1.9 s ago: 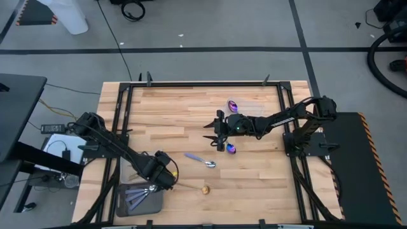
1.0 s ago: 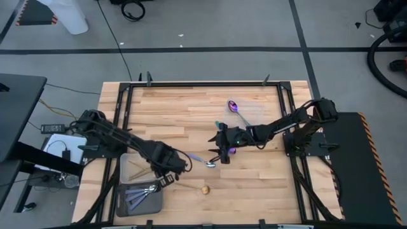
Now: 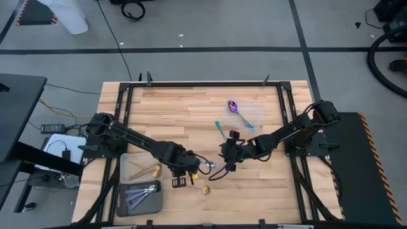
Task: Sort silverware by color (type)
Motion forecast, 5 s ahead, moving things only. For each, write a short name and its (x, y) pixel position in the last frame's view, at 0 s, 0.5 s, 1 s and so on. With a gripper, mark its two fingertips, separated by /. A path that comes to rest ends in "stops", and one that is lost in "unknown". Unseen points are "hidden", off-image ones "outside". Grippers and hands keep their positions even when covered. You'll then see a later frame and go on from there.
robot's left gripper: (182, 169)/(182, 172) (188, 177)/(188, 180) (195, 179)/(195, 186) (197, 180)/(196, 187) (197, 180)/(196, 187) (201, 178)/(200, 186) (200, 183)/(198, 190) (199, 184)/(198, 191) (200, 184)/(198, 191) (198, 186)/(196, 192) (195, 188)/(195, 189)
robot's right gripper: (218, 154)/(220, 146) (219, 151)/(220, 143) (219, 148)/(220, 140) (218, 148)/(220, 140) (215, 145)/(216, 137) (212, 138)/(213, 130) (211, 138)/(212, 130) stops

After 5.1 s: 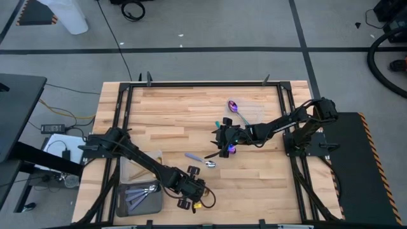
gold spoon: (195, 188) (192, 183) hidden hidden hidden hidden hidden (149, 169) hidden (149, 169) (149, 169)
robot's left gripper: (195, 188)/(195, 189) (194, 182)/(194, 183) (195, 175)/(195, 175) (183, 164)/(183, 164) (163, 162)/(163, 163) (151, 161)/(151, 162) (149, 166)/(149, 167) (154, 171)/(154, 171) (155, 167)/(155, 172) (159, 158)/(160, 163) (176, 154)/(177, 159)

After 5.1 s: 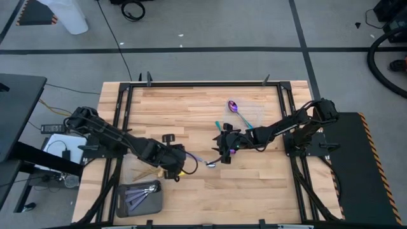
robot's left gripper: (179, 153)/(179, 159) (192, 155)/(192, 160) (198, 155)/(198, 160) (202, 156)/(201, 164) (199, 160)/(198, 163) (198, 161)/(197, 163) (198, 160)/(198, 162) (198, 160)/(198, 160) (198, 160)/(197, 162) (202, 163)/(201, 169) (199, 166)/(198, 170)
robot's right gripper: (212, 148)/(213, 140) (215, 152)/(216, 144) (217, 157)/(218, 149) (220, 162)/(221, 154) (221, 164)/(223, 156) (222, 164)/(224, 156) (221, 163)/(223, 155) (221, 155)/(223, 147) (220, 148)/(222, 140) stops

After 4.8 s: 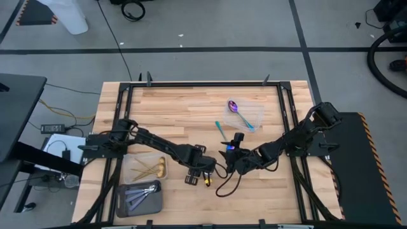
robot's left gripper: (201, 165)/(199, 171) (197, 167)/(197, 168) (196, 164)/(196, 164) (196, 164)/(196, 164) (197, 162)/(197, 162) (196, 165)/(196, 165) (190, 169)/(190, 169) (178, 188)/(178, 188) (162, 196)/(162, 196) (152, 199)/(152, 199) (144, 198)/(144, 198)
robot's right gripper: (219, 150)/(221, 142) (219, 151)/(221, 143) (219, 151)/(221, 143) (219, 151)/(221, 143) (219, 151)/(221, 143) (219, 150)/(221, 142) (218, 146)/(219, 138) (212, 142)/(213, 134) (204, 140)/(205, 132) (201, 136)/(201, 127) (201, 136)/(201, 127)

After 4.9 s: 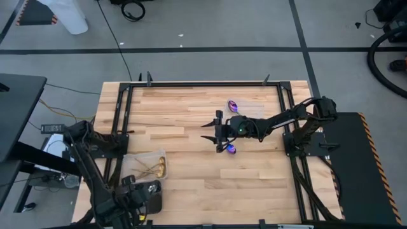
robot's left gripper: (145, 198)/(145, 198) (146, 198)/(146, 198) (149, 199)/(149, 199) (149, 198)/(149, 199) (147, 195)/(149, 199) (153, 179)/(155, 183) (167, 144)/(170, 148) (177, 135)/(178, 139) (181, 135)/(181, 137) (181, 134)/(181, 135) (168, 125)/(168, 126)
robot's right gripper: (201, 136)/(201, 127) (201, 136)/(201, 127) (201, 136)/(201, 127) (201, 136)/(201, 127) (201, 136)/(201, 127) (202, 137)/(202, 129) (213, 135)/(215, 127) (224, 139)/(227, 132) (224, 140)/(228, 134) (224, 138)/(228, 133) (223, 140)/(226, 136)

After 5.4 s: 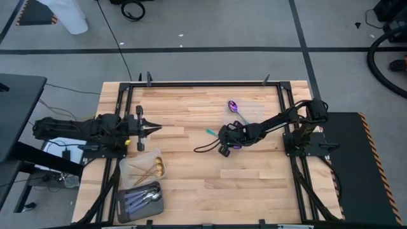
iridescent spoon with teal handle: (225, 139) (223, 138) (217, 134) (214, 132) (214, 131) (217, 134) (220, 131) (219, 125) (217, 120) stops
robot's left gripper: (162, 125)/(162, 127) (160, 128)/(160, 129) (162, 131)/(162, 133) (162, 132)/(162, 133) (162, 133)/(162, 134) (162, 127)/(163, 132) (165, 125)/(166, 131) (171, 125)/(172, 132) (180, 121)/(182, 128) (194, 117)/(197, 125) (203, 119)/(205, 126)
robot's right gripper: (224, 140)/(224, 140) (220, 137)/(220, 137) (215, 133)/(215, 133) (211, 131)/(211, 130) (211, 130)/(211, 129) (214, 133)/(214, 133) (219, 131)/(219, 131) (217, 129)/(217, 128) (212, 118)/(212, 118) (211, 120)/(211, 120) (211, 122)/(211, 121)

